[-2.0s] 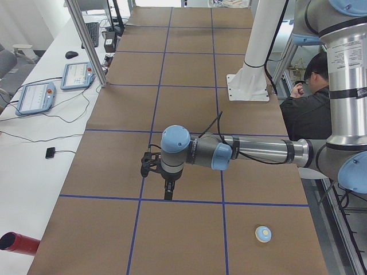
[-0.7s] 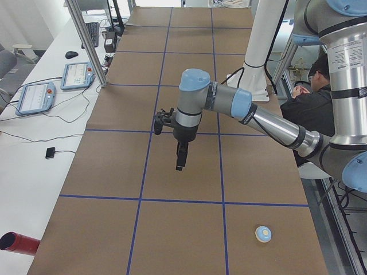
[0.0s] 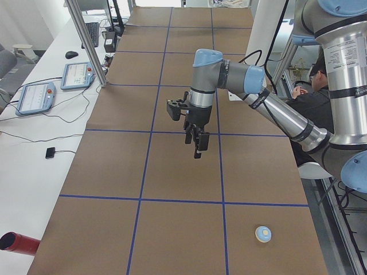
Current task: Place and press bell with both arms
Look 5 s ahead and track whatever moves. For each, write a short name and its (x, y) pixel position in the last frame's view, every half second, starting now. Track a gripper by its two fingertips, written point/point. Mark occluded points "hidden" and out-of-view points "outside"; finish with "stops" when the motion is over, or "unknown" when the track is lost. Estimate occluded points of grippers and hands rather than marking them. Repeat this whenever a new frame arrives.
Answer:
robot's left gripper: (197, 158)/(188, 145) (205, 157)/(190, 147) (215, 167)/(195, 160) (230, 190)/(207, 185) (235, 194)/(212, 191) (240, 198)/(218, 196) (246, 208)/(224, 208) (248, 216)/(226, 216) (251, 225)/(230, 226) (257, 221)/(237, 223) (260, 221)/(241, 223)

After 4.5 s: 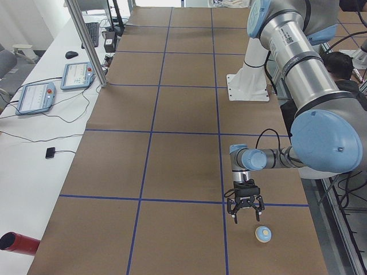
small blue bell: (263, 234) (263, 234) (263, 234) (263, 234) (263, 234) (263, 234) (264, 234) (265, 234) (268, 232) (274, 229) (280, 225)
robot's left gripper: (257, 221)/(237, 223) (260, 221)/(241, 223) (266, 224)/(246, 226) (269, 224)/(250, 227) (270, 227)/(251, 229) (272, 229)/(253, 232) (275, 229)/(255, 232) (275, 235)/(256, 237) (275, 236)/(262, 239) (280, 235)/(266, 237) (288, 227)/(273, 229)

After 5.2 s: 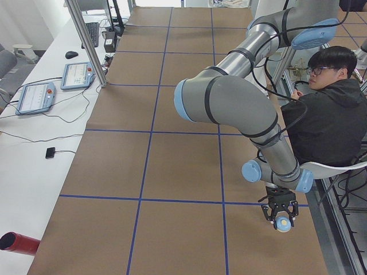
small blue bell: (283, 224) (292, 224) (301, 225) (309, 226) (324, 226) (342, 225) (360, 225) hidden hidden hidden (355, 160)
robot's left gripper: (291, 226)/(276, 229) (302, 227)/(285, 229) (311, 228)/(294, 229) (319, 229)/(301, 230) (331, 232)/(312, 232) (346, 234)/(325, 234) outside/(353, 229) outside outside outside/(366, 177) (358, 164)/(345, 160)

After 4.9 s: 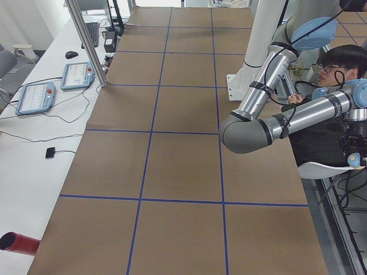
small blue bell: (355, 160) hidden hidden hidden hidden (240, 117) (221, 110) (198, 101) (177, 92) (164, 79) (159, 75)
robot's left gripper: (362, 166)/(349, 162) (340, 153)/(328, 150) (316, 145)/(306, 142) (291, 140)/(282, 137) (264, 130)/(257, 126) (245, 123)/(239, 119) (229, 122)/(225, 118) (203, 112)/(200, 108) (175, 96)/(174, 91) (162, 84)/(162, 77) (151, 78)/(153, 70)

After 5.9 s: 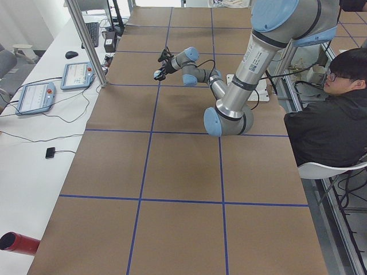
small blue bell: (158, 75) (161, 79) (163, 81) stops
robot's left gripper: (155, 79)/(158, 72) (158, 83)/(161, 77) (160, 84)/(163, 78) (161, 87)/(164, 81) (162, 84)/(165, 76) (155, 81)/(160, 73) (138, 85)/(145, 78) (129, 113)/(136, 105) (127, 143)/(137, 134) (131, 158)/(143, 147) (135, 166)/(147, 154)
robot's right gripper: outside outside outside outside outside outside (172, 1)/outside (164, 16)/(164, 11) (162, 39)/(163, 35) (160, 55)/(160, 55) (160, 66)/(160, 66)

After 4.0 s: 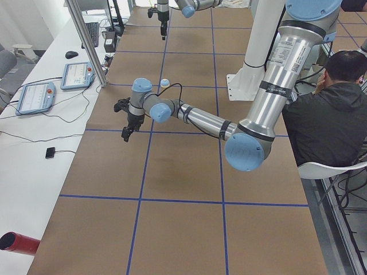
robot's left gripper: (127, 141)/(137, 132) (131, 157)/(142, 146) (135, 165)/(146, 154) (135, 166)/(147, 155) (135, 166)/(147, 155) (135, 167)/(147, 155) (135, 166)/(147, 154) (135, 166)/(147, 154) (135, 166)/(147, 153) (138, 174)/(150, 159) (152, 197)/(162, 179)
robot's right gripper: (162, 37)/(163, 32) (160, 54)/(160, 53) (160, 65)/(160, 65) (161, 72)/(161, 72) (160, 76)/(160, 76) (161, 77)/(161, 77) (163, 78)/(163, 78) (162, 77)/(162, 77) (157, 63)/(158, 60) (161, 41)/(161, 34) (169, 28)/(168, 22)

